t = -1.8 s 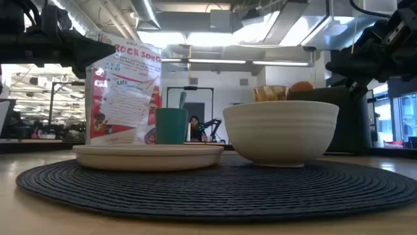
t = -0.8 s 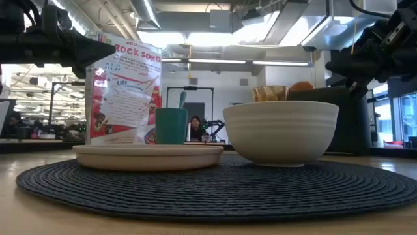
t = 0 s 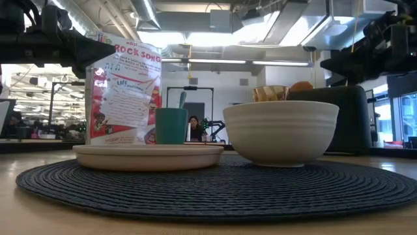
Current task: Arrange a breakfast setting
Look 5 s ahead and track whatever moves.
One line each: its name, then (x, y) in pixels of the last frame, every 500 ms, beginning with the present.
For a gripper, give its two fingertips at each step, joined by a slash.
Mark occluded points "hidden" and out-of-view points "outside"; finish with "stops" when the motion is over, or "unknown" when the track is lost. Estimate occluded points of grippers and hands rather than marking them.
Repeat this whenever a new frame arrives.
red and white cereal box: (124, 93) (124, 93) (124, 93) (124, 93) (124, 93) (124, 93) (124, 93) (124, 93) (127, 93) (142, 60) (156, 29)
robot's left gripper: (115, 50)/(115, 50) (115, 45)/(115, 45) (103, 5)/(103, 5) outside (150, 3)/outside (113, 7)/(126, 4) (85, 33)/(99, 32) (97, 62)/(111, 61) (106, 68)/(109, 68) (115, 40)/(116, 40) outside
robot's right gripper: (320, 66)/(320, 66) (320, 42)/(320, 43) (322, 35)/(322, 35) outside outside outside outside/(260, 2) outside outside/(256, 2) outside/(228, 2) outside

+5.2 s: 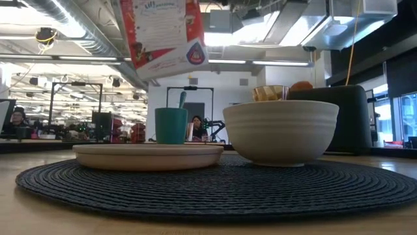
red and white cereal box: (160, 23) (169, 18) (159, 14) (166, 8) hidden hidden hidden hidden hidden hidden (134, 10)
robot's left gripper: outside outside outside outside outside outside outside outside outside outside (103, 1)/outside
robot's right gripper: outside outside/(198, 1) outside outside outside outside outside outside outside outside outside

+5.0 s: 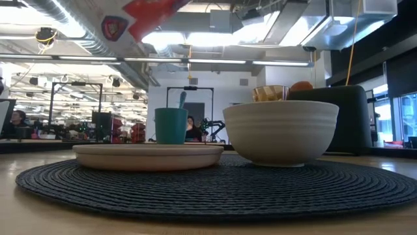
red and white cereal box: (134, 10) (154, 19) (175, 28) (195, 37) (201, 36) (206, 35) (208, 36) (210, 38) (211, 39) (208, 39) (201, 38)
robot's left gripper: (103, 1)/outside (114, 21)/(94, 14) (128, 32)/(108, 31) (134, 21)/(116, 26) (139, 17)/(121, 24) (149, 11)/(133, 20) (157, 6)/(141, 17) (163, 7)/(147, 18) (164, 5)/(148, 16) (159, 8)/(143, 19) (147, 12)/(130, 22)
robot's right gripper: outside outside/(305, 2) outside outside stops

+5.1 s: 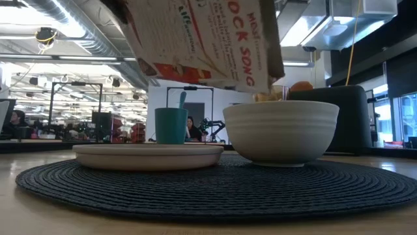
red and white cereal box: (200, 38) (200, 31) (175, 21) (150, 11) (139, 6) (147, 7) (154, 8) (155, 7) (151, 5) (112, 41) (114, 63)
robot's left gripper: (144, 14)/(127, 23) (133, 17)/(117, 22) (116, 2)/outside (102, 5)/outside outside outside outside outside outside (113, 14)/(113, 14) (114, 74)/(114, 74)

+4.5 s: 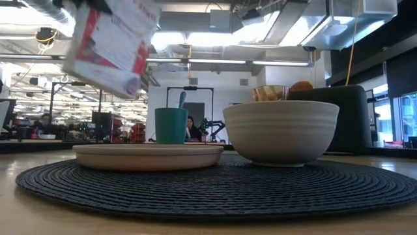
red and white cereal box: (112, 41) (114, 63) (117, 84) (124, 91) (125, 92) (121, 95) (110, 101) (104, 109) (101, 120) (97, 130) (96, 134)
robot's left gripper: (113, 14)/(113, 14) (114, 74)/(114, 74) (122, 75)/(122, 75) (120, 83)/(125, 80) (117, 56)/(124, 52) (113, 12)/(119, 5) (149, 13)/(153, 5) (156, 26)/(161, 22) (139, 48)/(147, 44) (122, 92)/(135, 89) (111, 94)/(126, 91)
robot's right gripper: outside outside outside outside outside outside/(235, 7) (261, 46)/(269, 51) (271, 71)/(279, 76) (257, 60)/(264, 68) (237, 42)/(244, 53) (202, 48)/(209, 61)

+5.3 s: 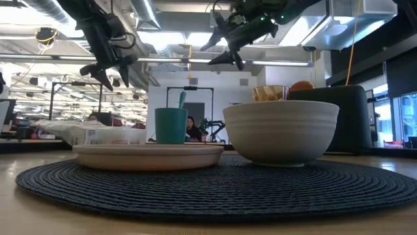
red and white cereal box: (96, 134) (96, 134) (96, 134) (97, 135) (101, 136) (107, 136) (123, 124) (128, 91) (147, 47) (153, 29) (153, 26)
robot's left gripper: (114, 90)/(128, 86) (110, 87)/(126, 85) (75, 99)/(95, 99) (67, 120)/(86, 119) (72, 138)/(89, 134) (80, 140)/(81, 139) (103, 108)/(104, 108) (107, 76)/(107, 76) (121, 33)/(121, 33) (124, 20)/(124, 20) (120, 19)/(125, 10)
robot's right gripper: (201, 51)/(208, 63) (211, 53)/(216, 66) (217, 64)/(222, 74) (221, 69)/(226, 79) (222, 71)/(227, 81) (223, 72)/(229, 82) (217, 64)/(222, 74) (208, 54)/(211, 64) (198, 35)/(199, 55) (191, 9)/(190, 19) (186, 4)/(186, 4)

